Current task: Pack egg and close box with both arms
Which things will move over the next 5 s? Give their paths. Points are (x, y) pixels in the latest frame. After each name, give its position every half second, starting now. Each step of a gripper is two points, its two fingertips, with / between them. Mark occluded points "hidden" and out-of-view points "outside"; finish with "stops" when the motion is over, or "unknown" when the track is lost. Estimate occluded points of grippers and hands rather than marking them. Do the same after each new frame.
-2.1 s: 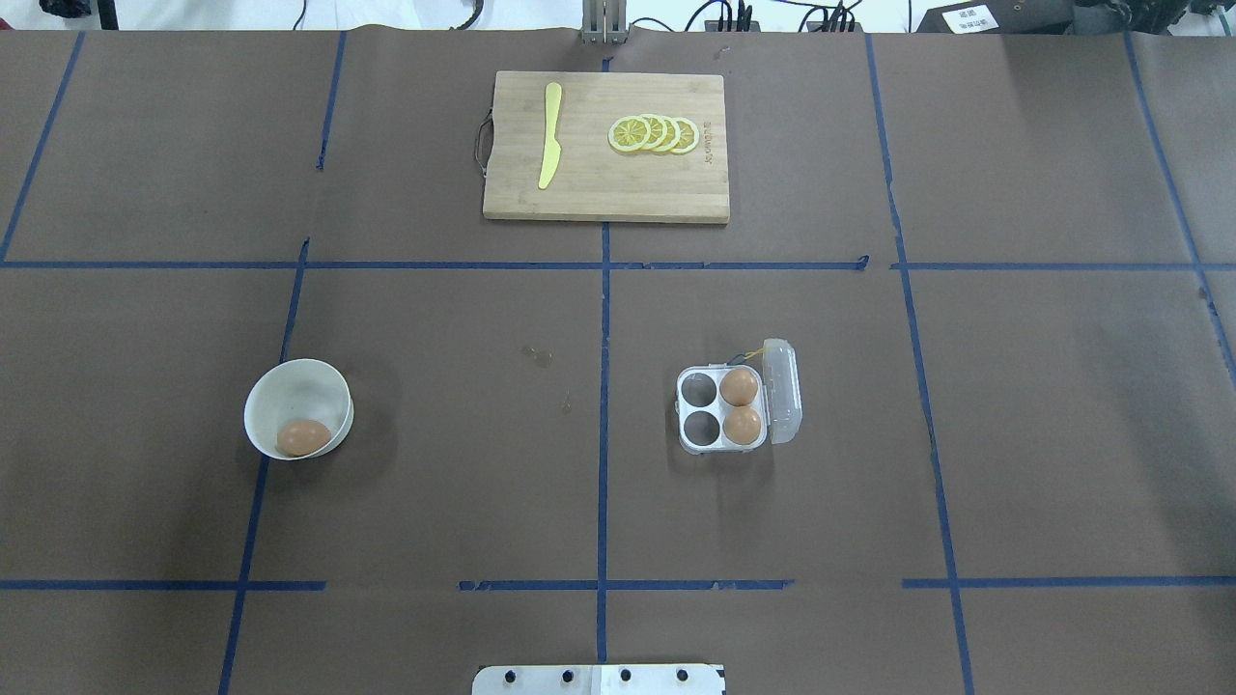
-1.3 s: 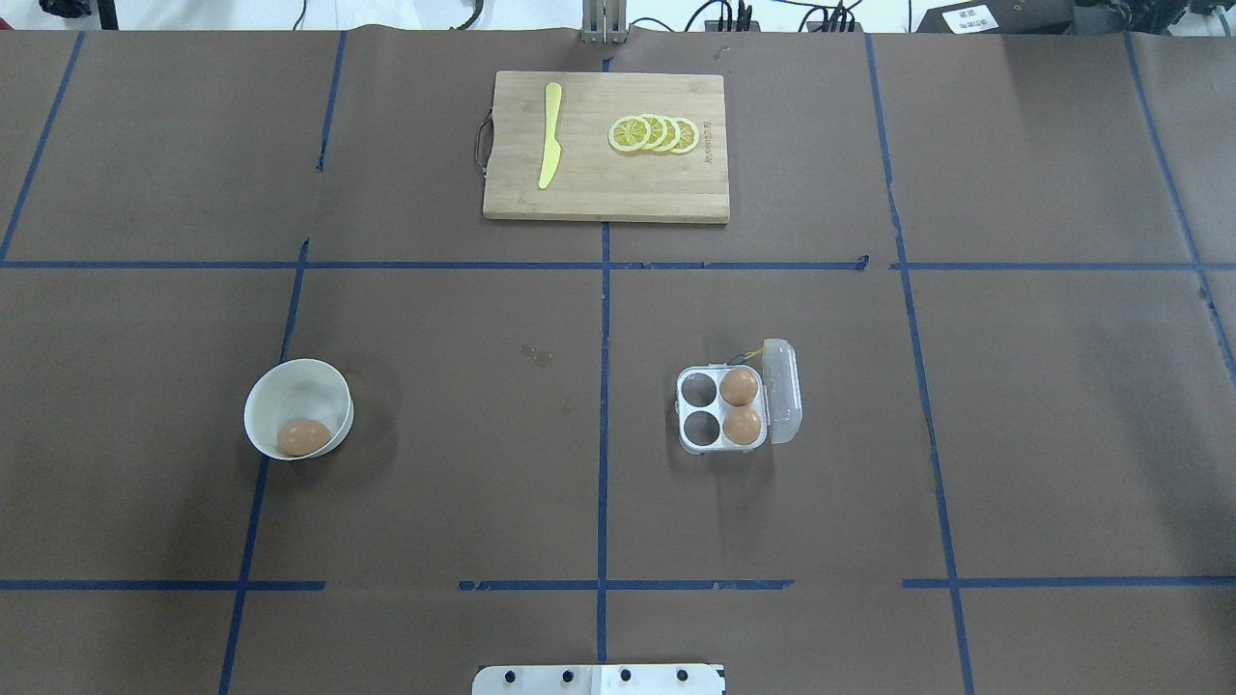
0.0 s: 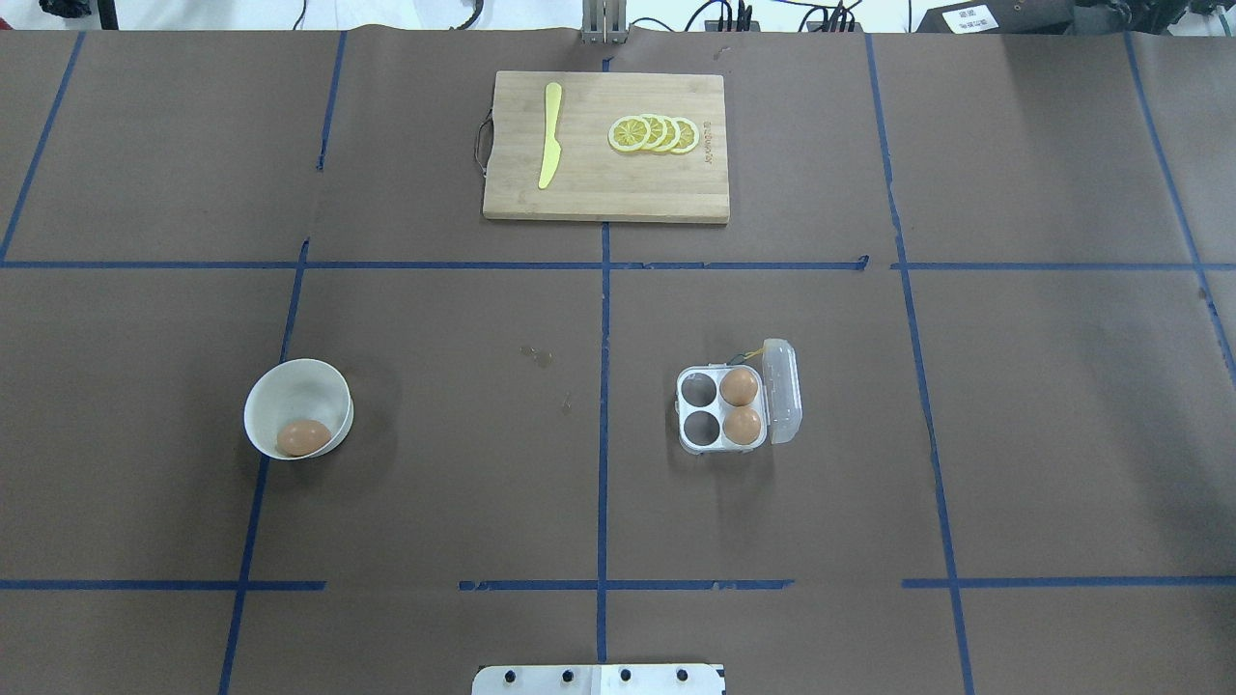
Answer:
robot's left gripper: outside outside (126, 226)/(189, 256) (241, 319)/(300, 350) (266, 365)/(317, 404) (268, 372)/(309, 417) (272, 382)/(308, 427) (281, 395)/(315, 439) (284, 400)/(315, 442) stops

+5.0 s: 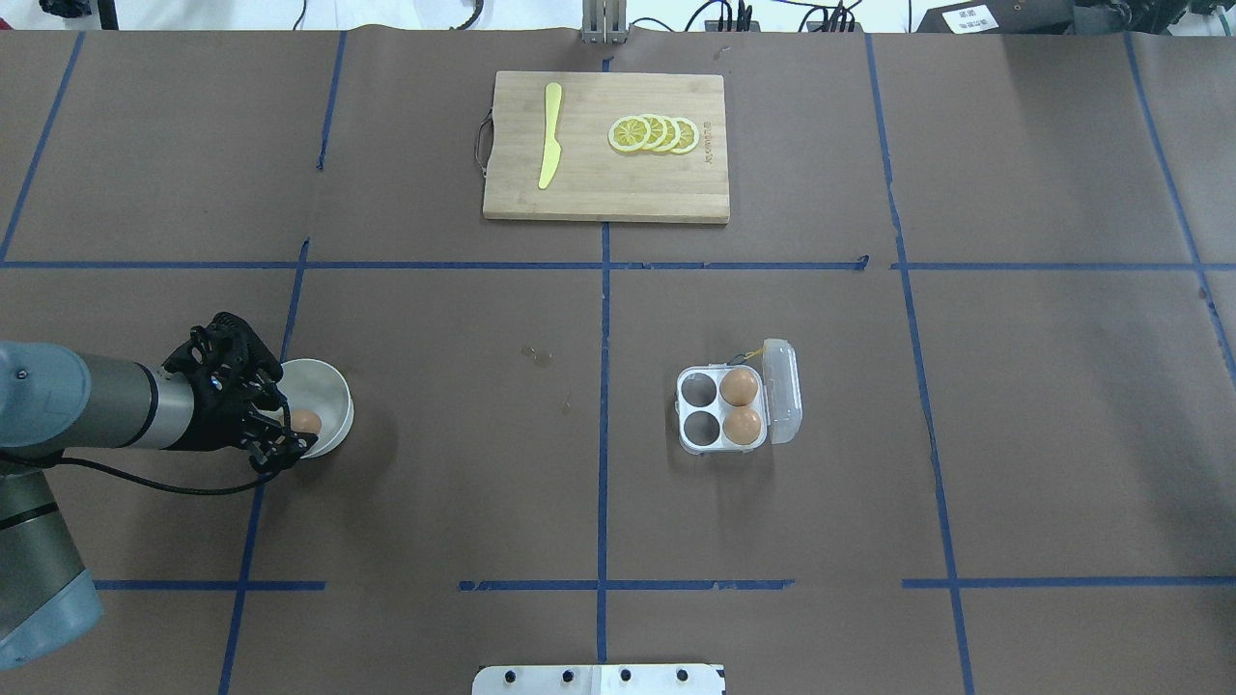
brown egg: (301, 423) (305, 417) (311, 409) (363, 372) (423, 334) (555, 317) (641, 353) (671, 377) (688, 390) (702, 400) (712, 409)
robot's left gripper: (285, 405)/(313, 442) (288, 407)/(314, 441) (304, 404)/(324, 431) (341, 365)/(361, 394) (421, 322)/(441, 351) (560, 311)/(586, 336) (637, 348)/(667, 372) (662, 370)/(692, 394) (680, 382)/(708, 407) (697, 390)/(724, 416) (702, 400)/(730, 427)

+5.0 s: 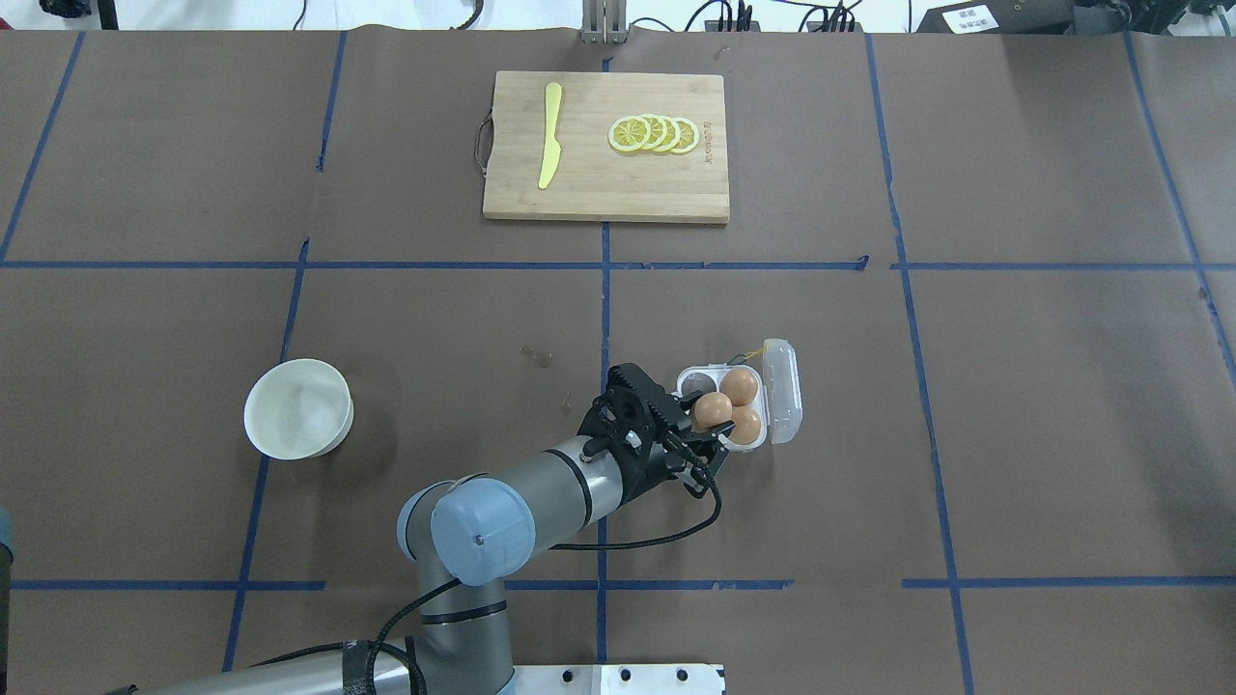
robot's left gripper: (703, 400)/(730, 427) (705, 401)/(734, 430) (705, 400)/(736, 431) (710, 396)/(745, 431) (704, 369)/(752, 420) (585, 329)/(646, 379) (365, 227)/(439, 260) (82, 167)/(179, 185) outside outside outside
robot's right gripper: outside outside outside outside outside outside outside outside outside outside (1031, 302)/(1108, 301)

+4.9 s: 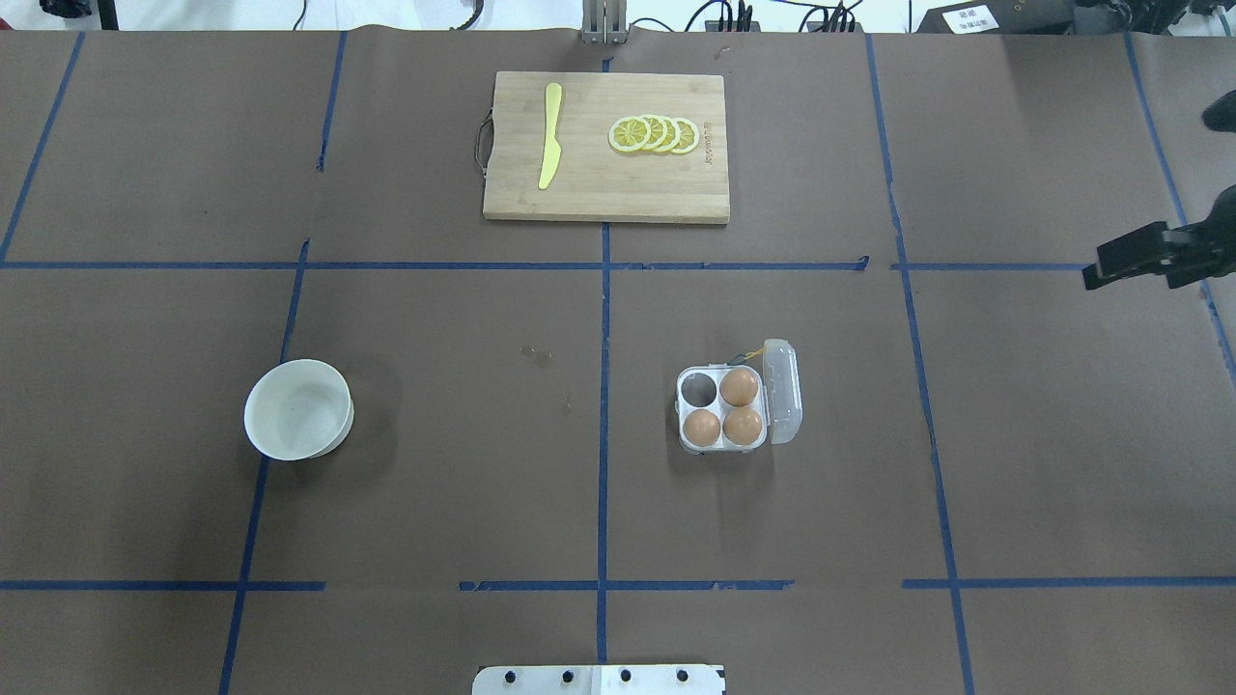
robot's right gripper: (1084, 285)/(1161, 284) (903, 357)/(979, 354) (742, 383)/(816, 383) (669, 357)/(748, 363) (720, 325)/(801, 329) (858, 289)/(938, 280) (1126, 244)/(1206, 221) outside outside outside outside

